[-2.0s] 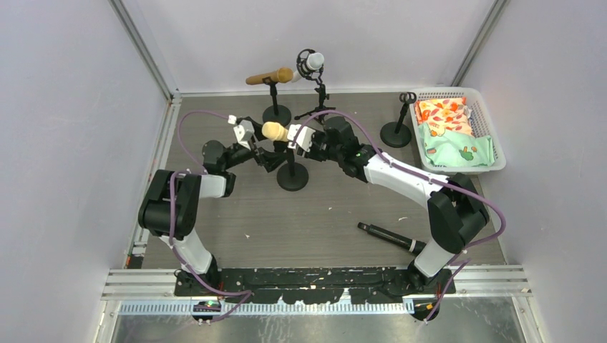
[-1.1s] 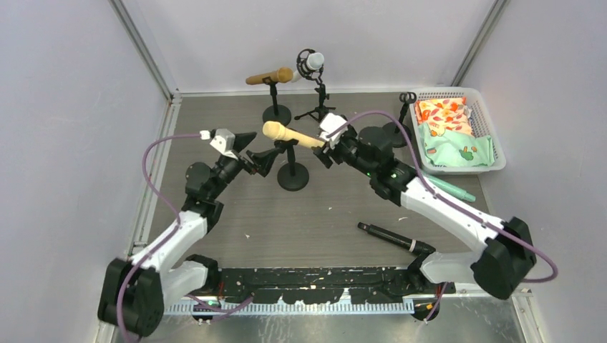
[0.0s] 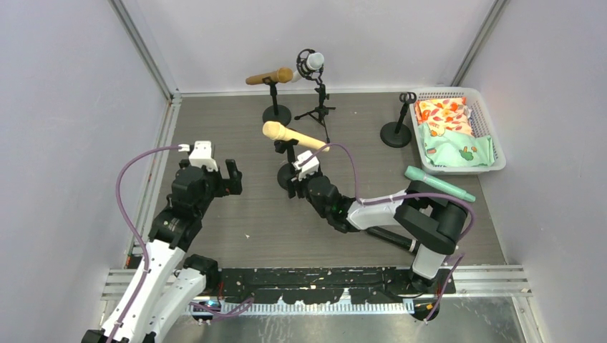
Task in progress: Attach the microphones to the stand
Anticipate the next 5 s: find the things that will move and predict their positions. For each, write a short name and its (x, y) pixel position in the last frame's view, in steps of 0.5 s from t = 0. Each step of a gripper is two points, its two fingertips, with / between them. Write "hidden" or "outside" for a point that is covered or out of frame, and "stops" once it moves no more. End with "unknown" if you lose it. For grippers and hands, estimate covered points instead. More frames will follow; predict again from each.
cream microphone: (294, 136) (294, 136) (301, 130) (309, 106) (305, 95) stops
black round-base microphone stand: (290, 165) (290, 165) (294, 160) (301, 138) (299, 127) stops
robot's left gripper: (210, 172)/(240, 172) (209, 173)/(238, 173) (209, 173)/(238, 174) (209, 173)/(238, 174) (209, 173)/(238, 174) (208, 173)/(239, 174) (216, 172)/(245, 170) (219, 173)/(248, 172) (222, 173)/(250, 172) stops
robot's right gripper: (286, 176)/(303, 167) (283, 158)/(294, 153) (290, 151)/(297, 148) (297, 127)/(304, 125) (292, 116)/(299, 114) (289, 125)/(302, 118) (303, 136)/(319, 129) (368, 154)/(387, 158) (407, 160)/(423, 171) (418, 164)/(432, 177) (419, 163)/(431, 179)

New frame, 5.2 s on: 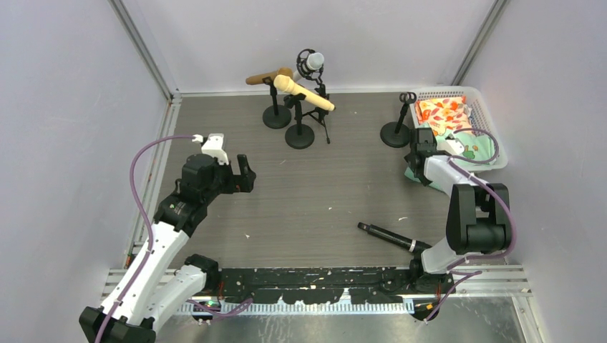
mint green microphone: (439, 184) (440, 183) (441, 179) (442, 178) (441, 178) hidden (424, 177) (379, 172) (344, 173) (336, 174) (336, 174)
robot's right gripper: (418, 164)/(429, 179) (417, 166)/(425, 178) (417, 169)/(423, 178) (405, 175)/(415, 186) (412, 172)/(426, 187) (412, 178)/(421, 189) (403, 178)/(411, 189) (364, 185)/(373, 194) (315, 186)/(330, 193) (342, 165)/(364, 174) (379, 135)/(402, 142)

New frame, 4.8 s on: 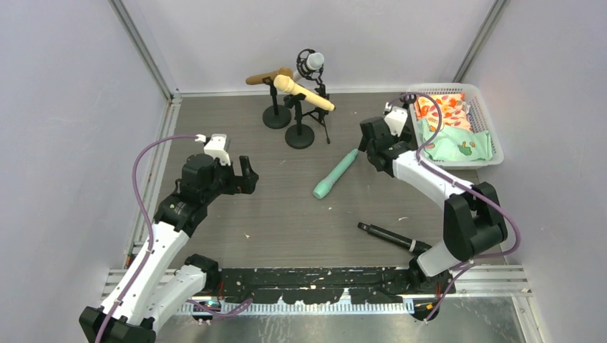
black round-base microphone stand: (399, 123) (399, 123) (400, 123) (401, 124) (382, 123) (334, 129) (292, 158) (287, 176) (286, 181) stops
robot's right gripper: (371, 144)/(394, 151) (387, 125)/(408, 129) (396, 105)/(413, 108) (401, 106)/(408, 107) (399, 101)/(407, 102) (324, 123)/(332, 120) (288, 145)/(294, 141) (278, 162)/(285, 156) (284, 178)/(296, 166) (322, 167)/(343, 170) (323, 166)/(343, 175)

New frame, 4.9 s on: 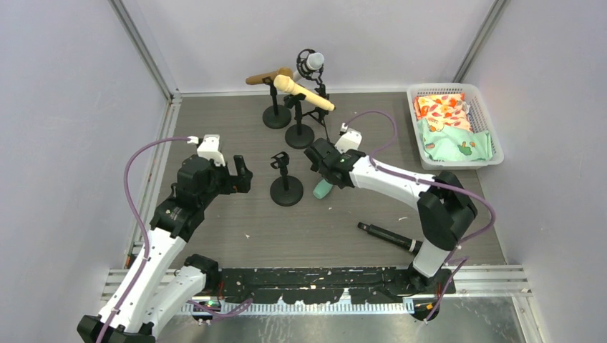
mint green microphone: (336, 174) (337, 175) (347, 176) (364, 153) (349, 139) (315, 147) (317, 159) (320, 164) (321, 162) (317, 153) (307, 137)
robot's left gripper: (222, 172)/(251, 172) (221, 171)/(250, 172) (220, 171)/(249, 172) (215, 153)/(246, 154) (231, 139)/(259, 141) (244, 131)/(269, 138) (257, 125)/(281, 136) (292, 137)/(310, 158) (303, 157)/(313, 175) (305, 164)/(310, 173) (291, 148)/(299, 155)
robot's right gripper: (322, 165)/(342, 174) (327, 179)/(346, 188) (334, 183)/(346, 188) (360, 165)/(370, 169) (352, 140)/(363, 139) (325, 161)/(333, 151) (327, 165)/(331, 153) (330, 164)/(331, 154) (330, 160)/(329, 151) (330, 162)/(331, 143) (337, 152)/(363, 128)

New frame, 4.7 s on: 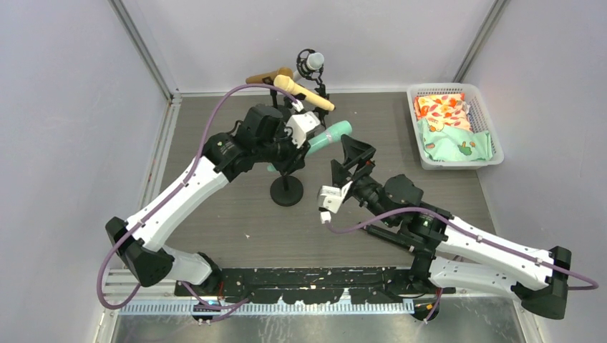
mint green microphone: (312, 145) (303, 131) (298, 121) (298, 119) (299, 122) (300, 124) (301, 127) (304, 129) (304, 130) (327, 131) (341, 132)
robot's left gripper: (298, 156)/(304, 164) (291, 145)/(299, 151) (293, 139)/(301, 144) (293, 139)/(301, 144) (295, 141)/(303, 146) (295, 143)/(303, 148) (297, 145)/(305, 150) (300, 149)/(307, 154) (301, 150)/(308, 156) (281, 148)/(305, 159) (264, 169)/(288, 173)
robot's right gripper: (332, 159)/(340, 136) (340, 139)/(374, 123) (312, 122)/(336, 123) (295, 125)/(315, 127) (285, 126)/(304, 129) (286, 122)/(302, 125) (291, 120)/(305, 123) (290, 118)/(301, 120) (292, 119)/(299, 120) (313, 118)/(321, 119) (333, 117)/(343, 118)

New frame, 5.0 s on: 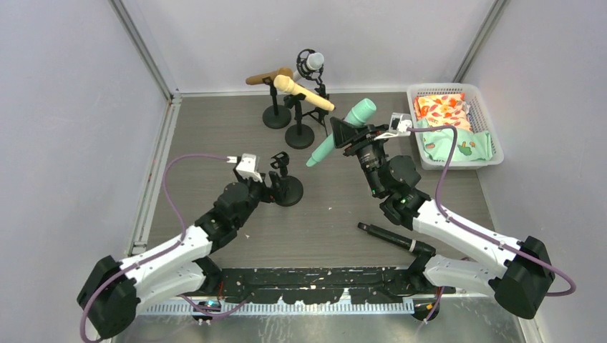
mint green microphone: (342, 132) (342, 134) (343, 135) (348, 138) (351, 147) (352, 150) (351, 152) (344, 154) (338, 156) (335, 154) (332, 153)
black round-base microphone stand: (285, 182) (287, 182) (291, 182) (299, 184) (312, 190) (319, 193) stops
robot's left gripper: (265, 173)/(288, 177) (286, 166)/(293, 167) (290, 162)/(300, 165) (298, 161)/(304, 164) (321, 172)/(326, 177) (326, 173)/(330, 178) (327, 173)/(331, 177) (327, 173)/(331, 178) (326, 171)/(330, 174) stops
robot's right gripper: (334, 117)/(343, 117) (333, 119)/(343, 119) (334, 121)/(344, 121) (337, 124)/(347, 123) (342, 136)/(352, 132) (340, 136)/(350, 131) (339, 138)/(349, 132) (333, 144)/(343, 136) (328, 155)/(338, 147) (321, 148)/(331, 141) (320, 147)/(331, 141)

